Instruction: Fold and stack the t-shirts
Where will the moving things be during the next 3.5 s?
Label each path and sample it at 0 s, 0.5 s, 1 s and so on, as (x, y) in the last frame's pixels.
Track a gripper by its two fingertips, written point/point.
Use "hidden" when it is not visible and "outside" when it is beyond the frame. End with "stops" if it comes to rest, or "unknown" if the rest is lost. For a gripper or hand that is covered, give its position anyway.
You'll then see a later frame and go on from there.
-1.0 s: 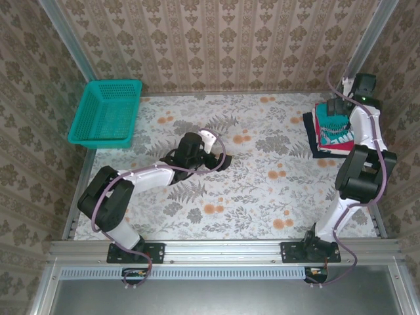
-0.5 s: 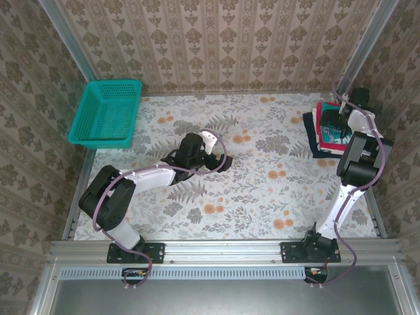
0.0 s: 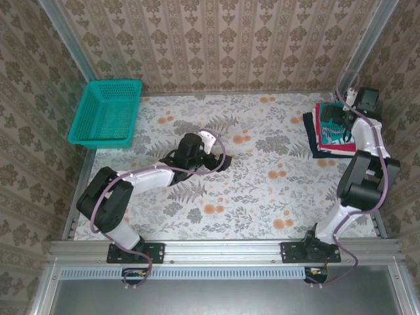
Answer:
robot's left gripper: (212, 146)/(230, 157) (205, 143)/(223, 153) (198, 143)/(217, 153) (191, 145)/(211, 154) (153, 147)/(177, 152) (119, 164)/(144, 164) (123, 150)/(145, 150) (130, 149)/(152, 150)
robot's right gripper: (326, 115)/(349, 119) (330, 125)/(350, 134) (328, 110)/(349, 118) (325, 108)/(345, 115) (305, 123)/(329, 126) (281, 152)/(304, 153) (281, 148)/(303, 149) (281, 146)/(304, 147)

